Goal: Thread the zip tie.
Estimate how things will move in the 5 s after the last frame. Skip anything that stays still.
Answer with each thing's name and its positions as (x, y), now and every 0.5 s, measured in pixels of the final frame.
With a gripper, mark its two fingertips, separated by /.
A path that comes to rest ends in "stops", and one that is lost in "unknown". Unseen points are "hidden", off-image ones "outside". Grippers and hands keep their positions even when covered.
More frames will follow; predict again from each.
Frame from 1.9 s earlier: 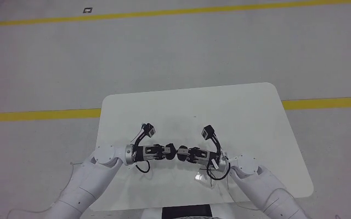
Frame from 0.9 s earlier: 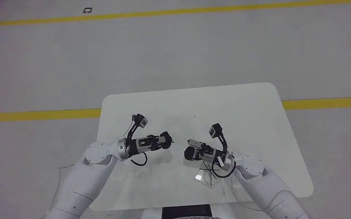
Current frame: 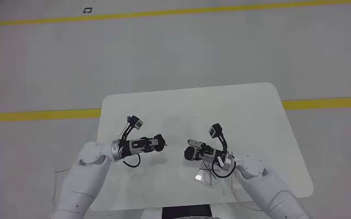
robot's right gripper: (189, 140)/(185, 153) (189, 140)/(185, 153) (189, 140)/(185, 153) (190, 139)/(188, 150) (188, 158)/(200, 156) (185, 160)/(203, 155) (193, 171)/(220, 161) (193, 180)/(218, 160) (193, 184)/(216, 161) (197, 184)/(215, 156) (198, 185)/(215, 157)

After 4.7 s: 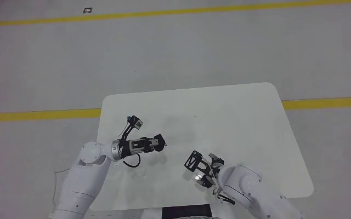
robot's right gripper: (197, 184)/(215, 156) (198, 182)/(217, 156) (201, 182)/(217, 162) (202, 175)/(209, 166) (202, 173)/(209, 166) (204, 172)/(211, 165) (207, 168)/(207, 168) (206, 168)/(207, 168) (207, 169)/(207, 169) (204, 172)/(209, 166) (204, 173)/(209, 168)

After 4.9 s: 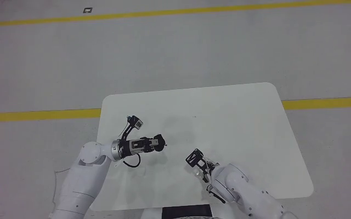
black zip tie: hidden hidden hidden hidden hidden hidden (205, 165) (203, 156) (198, 146) (194, 139) (190, 136)
robot's right gripper: (204, 173)/(210, 167) (206, 172)/(208, 169) (207, 170)/(208, 170) (207, 171)/(211, 167) (208, 168)/(208, 168) (206, 167)/(206, 166) (202, 163)/(203, 162) (202, 158)/(203, 158) (197, 139)/(198, 139) (196, 137)/(197, 137) (190, 134)/(190, 134)

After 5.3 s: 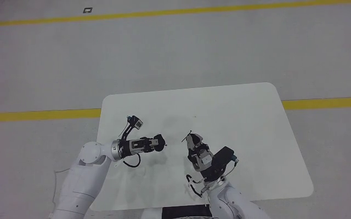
black zip tie: (161, 145) (163, 142) (172, 137) stops
black zip tie: (186, 136) (186, 136) (186, 136) (186, 136) (184, 136) (183, 135) (183, 133) stops
robot's left gripper: (164, 141)/(164, 141) (166, 138)/(166, 138) (174, 134)/(174, 134) stops
robot's right gripper: (188, 134)/(188, 134) (188, 134)/(188, 134) (188, 134)/(188, 134) (188, 134)/(188, 134) (185, 134)/(186, 133) (185, 133)/(185, 133) (184, 131)/(184, 131) stops

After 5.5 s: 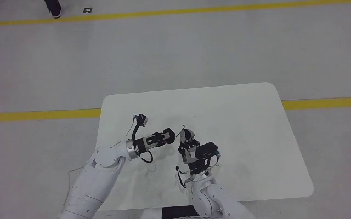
black zip tie: (172, 137) (172, 137) (172, 137) (172, 137) (172, 137) (172, 137) (172, 137) (172, 137) (170, 139) (166, 140) (164, 142)
black zip tie: (181, 131) (182, 132) (182, 133) (182, 134) (180, 135) (177, 137) (176, 137) (175, 137) (173, 138) (169, 139) (167, 140)
robot's left gripper: (174, 134)/(174, 134) (174, 134)/(174, 134) (174, 134)/(174, 134) (174, 134)/(174, 134) (174, 134)/(174, 134) (174, 134)/(174, 134) (174, 134)/(174, 134) (174, 134)/(174, 134) (174, 134)/(174, 134) (169, 131)/(169, 130) (166, 137)/(166, 137)
robot's right gripper: (182, 129)/(183, 129) (183, 129)/(183, 129) (185, 131)/(185, 130) (183, 132)/(183, 132) (181, 133)/(181, 133) (179, 133)/(179, 133) (178, 135)/(179, 135) (178, 135)/(183, 133) (172, 144)/(199, 135) (177, 144)/(199, 138) (179, 147)/(186, 149)

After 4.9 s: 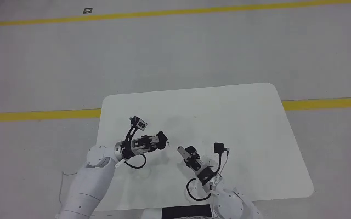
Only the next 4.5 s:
black zip tie: (167, 140) (169, 140) (170, 140) (169, 139) (169, 139) (169, 139) (169, 139) (171, 139) (175, 142) (178, 142)
robot's right gripper: (178, 148)/(186, 149) (180, 146)/(181, 151) (187, 140)/(175, 153) (188, 136)/(172, 152) (176, 141)/(171, 146) (176, 141)/(172, 145) (175, 142)/(173, 145) (174, 144)/(174, 145) (176, 143)/(176, 143) (182, 141)/(182, 141)

